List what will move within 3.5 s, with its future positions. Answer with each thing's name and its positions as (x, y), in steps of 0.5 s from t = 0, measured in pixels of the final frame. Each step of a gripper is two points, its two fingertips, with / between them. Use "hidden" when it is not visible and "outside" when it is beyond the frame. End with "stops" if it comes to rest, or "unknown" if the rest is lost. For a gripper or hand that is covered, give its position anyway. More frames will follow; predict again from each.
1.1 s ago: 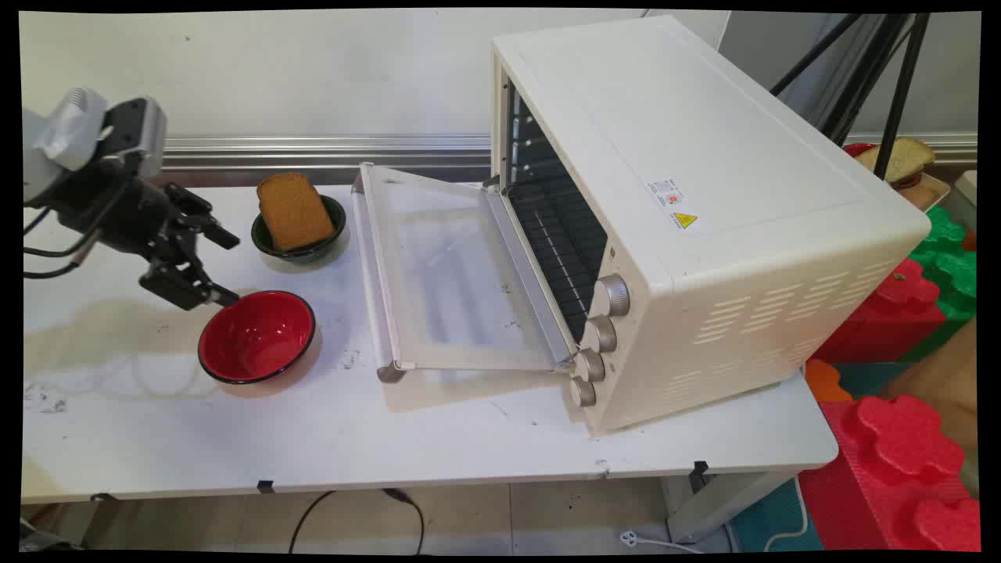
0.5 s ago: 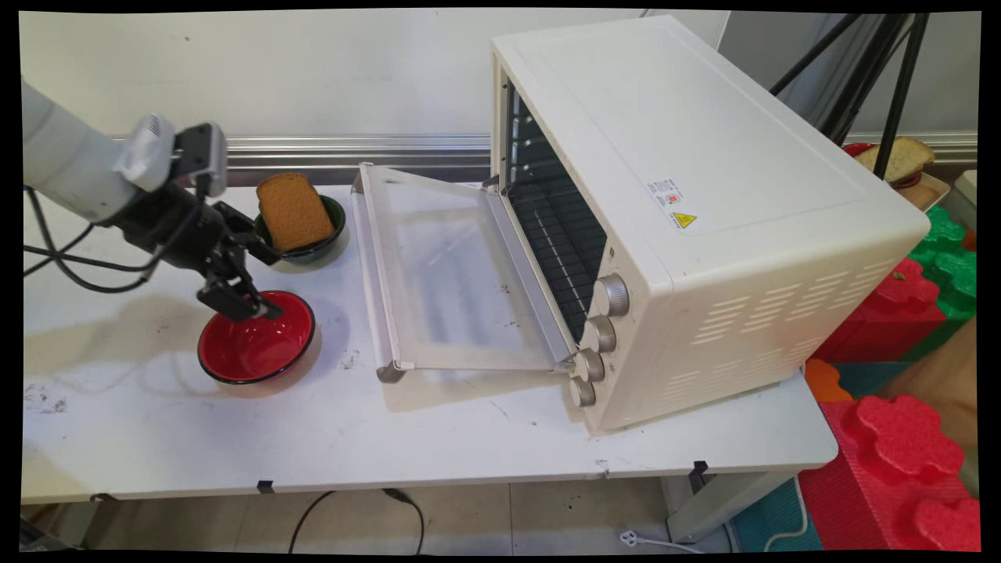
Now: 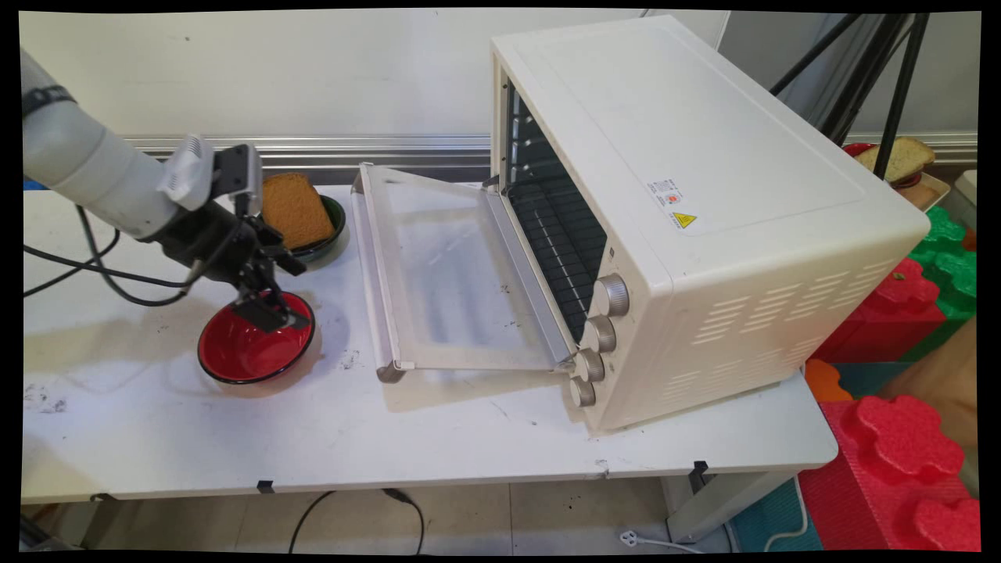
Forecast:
toaster oven glass door: (444, 271) (444, 271) (444, 271) (444, 270) (444, 269) (450, 260) (466, 241) (487, 225)
robot gripper: (305, 324)/(302, 269) (334, 326)/(330, 275) (353, 314)/(350, 294) (361, 306)/(358, 292) (368, 297)/(366, 289) (372, 282)/(370, 274) (391, 246)/(389, 238) (422, 216)/(419, 208)

